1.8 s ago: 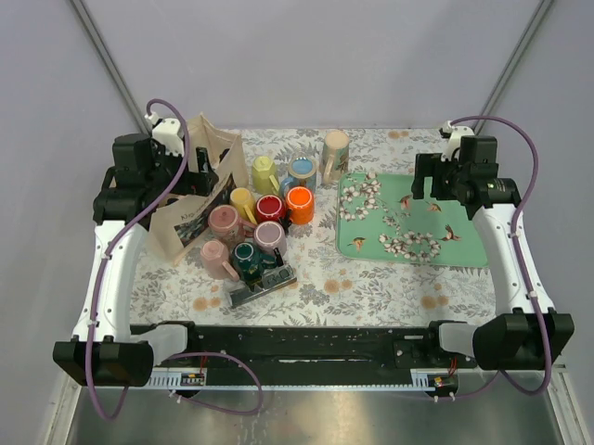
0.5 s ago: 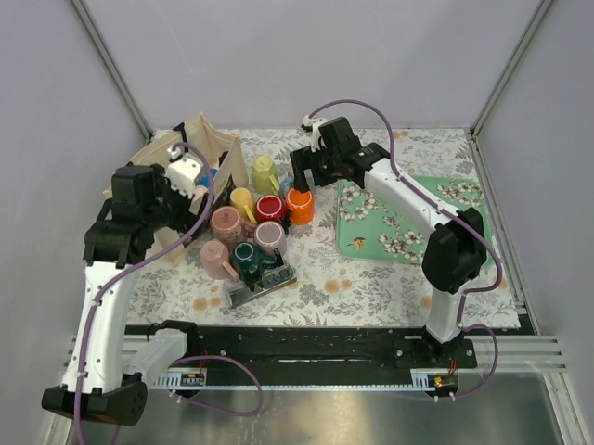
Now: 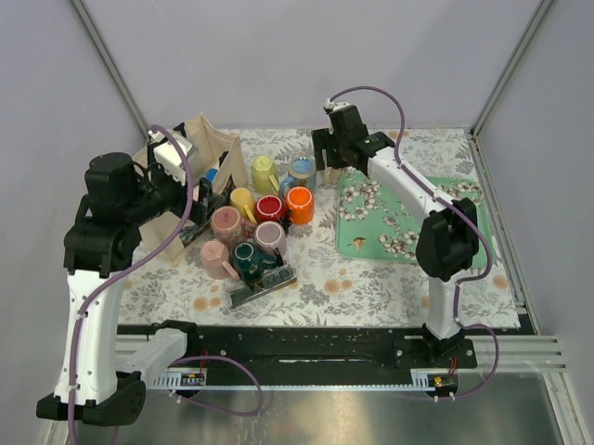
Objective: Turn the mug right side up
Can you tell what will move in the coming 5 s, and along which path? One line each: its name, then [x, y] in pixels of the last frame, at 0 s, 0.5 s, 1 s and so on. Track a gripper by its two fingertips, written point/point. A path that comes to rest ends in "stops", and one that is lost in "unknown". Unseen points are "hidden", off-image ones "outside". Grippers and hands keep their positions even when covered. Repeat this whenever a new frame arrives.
cream patterned mug: [335, 155] [335, 155] [335, 155] [335, 155] [335, 155] [334, 154] [339, 143] [343, 126] [332, 143] [330, 163] [328, 130]
robot's left gripper: [191, 173]/[223, 196] [194, 178]/[225, 199] [194, 179]/[225, 199] [196, 182]/[226, 201] [195, 182]/[226, 201] [195, 182]/[226, 201] [199, 183]/[229, 202] [238, 158]/[260, 191] [275, 145]/[290, 180] [294, 141]/[306, 171] [311, 156]/[326, 186]
robot's right gripper: [318, 164]/[343, 160] [319, 161]/[340, 159] [326, 169]/[343, 167] [333, 176]/[349, 171] [330, 172]/[345, 166] [334, 176]/[343, 174] [341, 166]/[345, 165] [352, 141]/[356, 142] [334, 159]/[334, 162] [333, 168]/[333, 170] [326, 136]/[326, 137]

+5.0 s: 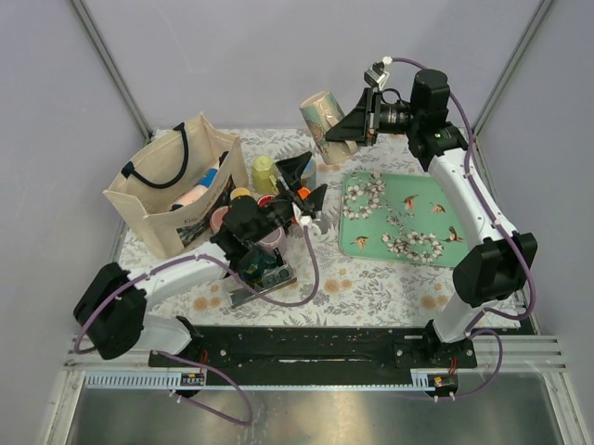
cream patterned mug: [328, 127] [329, 121] [334, 115] [335, 122] [324, 157] [314, 199] [308, 240] [308, 248] stops
robot's left gripper: [312, 154]/[327, 184] [321, 129]/[335, 150] [312, 117]/[321, 127] [311, 130]/[311, 130] [303, 155]/[303, 156] [298, 205]/[298, 206] [307, 222]/[307, 222] [304, 231]/[305, 234] [304, 210]/[310, 234] [271, 167]/[291, 198] [275, 153]/[298, 182]
robot's right gripper: [325, 135]/[326, 137] [324, 134]/[325, 135] [335, 124]/[336, 126] [338, 137]/[338, 140] [338, 148]/[341, 165] [367, 149]/[370, 165] [382, 154]/[401, 158] [393, 151]/[419, 148] [389, 133]/[413, 122] [372, 111]/[391, 72] [375, 179]/[386, 146]

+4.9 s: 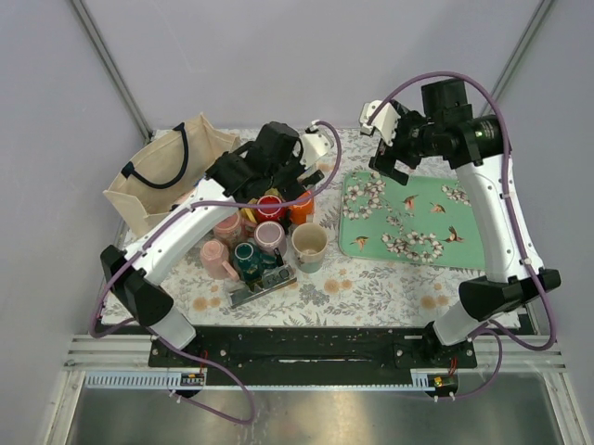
cream patterned mug: [310, 248] [310, 248] [310, 248] [311, 251] [312, 254] [312, 257] [315, 253] [338, 210] [358, 177] stops
robot's left gripper: [276, 155]/[298, 184] [251, 149]/[283, 172] [230, 165]/[262, 184] [235, 191]/[263, 212] [234, 190]/[261, 212] [233, 191]/[260, 213] [233, 190]/[260, 212] [231, 189]/[258, 211] [223, 186]/[251, 208] stops
robot's right gripper: [381, 172]/[392, 136] [336, 210]/[342, 179] [318, 212]/[315, 185] [320, 229]/[302, 206] [336, 250]/[317, 233] [334, 268]/[329, 249] [333, 260]/[333, 256] [356, 223]/[358, 218] [377, 186]/[380, 182] [372, 184]/[376, 180] [371, 187]/[375, 182]

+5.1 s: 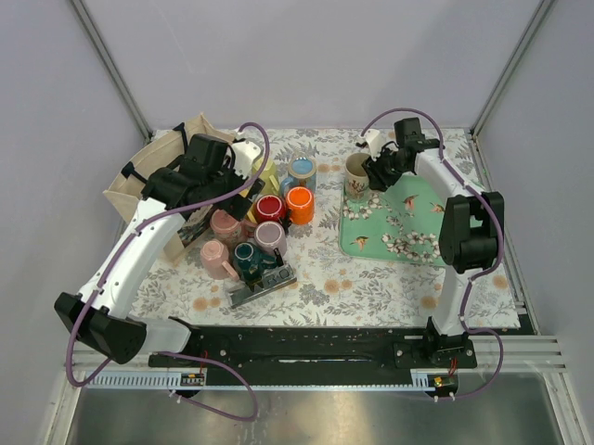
robot's left gripper: [220, 186]/[248, 207] [224, 174]/[253, 195] [229, 167]/[257, 190] [228, 174]/[256, 197] [229, 183]/[256, 205] [265, 178]/[289, 191] [279, 174]/[302, 184] [293, 183]/[316, 193] [309, 192]/[330, 203] [318, 189]/[337, 201] [320, 199]/[338, 211]
robot's right gripper: [371, 188]/[378, 179] [380, 181]/[398, 160] [381, 203]/[395, 184] [387, 181]/[401, 164] [380, 187]/[394, 170] [350, 222]/[365, 206] [355, 227]/[372, 211] [354, 225]/[371, 211] [353, 226]/[371, 213] [353, 218]/[372, 205] [356, 215]/[376, 202]

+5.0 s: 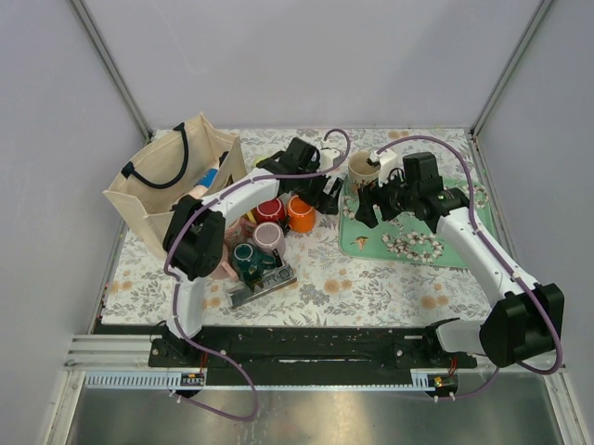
blue mug with yellow interior: hidden hidden [306, 177] [309, 178] [312, 179] [312, 179] [312, 179] [312, 178] [312, 175] [312, 158] [310, 147]
robot's left gripper: [318, 200]/[336, 212] [304, 184]/[327, 197] [288, 180]/[313, 188] [312, 195]/[335, 204] [261, 157]/[288, 164] [232, 167]/[261, 183] [220, 169]/[251, 183] [220, 171]/[250, 184] [222, 172]/[252, 185] [231, 166]/[258, 184] [257, 159]/[278, 189]
robot's right gripper: [356, 216]/[376, 203] [356, 215]/[376, 202] [354, 215]/[374, 202] [352, 212]/[372, 200] [340, 196]/[357, 186] [310, 187]/[331, 175] [308, 190]/[326, 183] [314, 192]/[321, 189] [317, 197]/[322, 195] [321, 179]/[325, 177] [322, 163]/[325, 163]

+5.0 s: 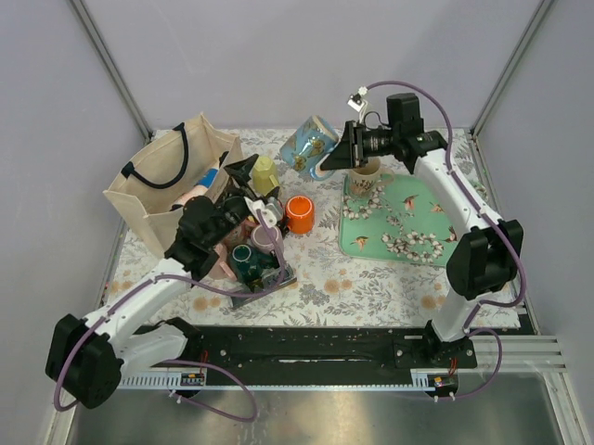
blue mug with yellow interior: [310, 146] [308, 160] [305, 195] [302, 226] [306, 235] [319, 238] [365, 234] [387, 212] [396, 194] [397, 189] [398, 189]
robot's left gripper: [259, 156]/[279, 185] [284, 148]/[292, 159] [294, 155]/[295, 157] [287, 219]/[288, 221] [294, 221]/[295, 222] [300, 225]/[301, 227] [279, 185]/[301, 200] [279, 188]/[300, 203] [272, 186]/[292, 204] [269, 183]/[289, 202] [266, 181]/[287, 201]
robot's right gripper: [321, 167]/[323, 167] [318, 179]/[318, 181] [328, 171]/[328, 177] [347, 202]/[356, 181] [336, 249]/[336, 222] [331, 239]/[331, 232] [389, 238]/[392, 233] [412, 220]/[416, 217] [406, 199]/[410, 196] [408, 196]/[418, 186] [406, 187]/[421, 175]

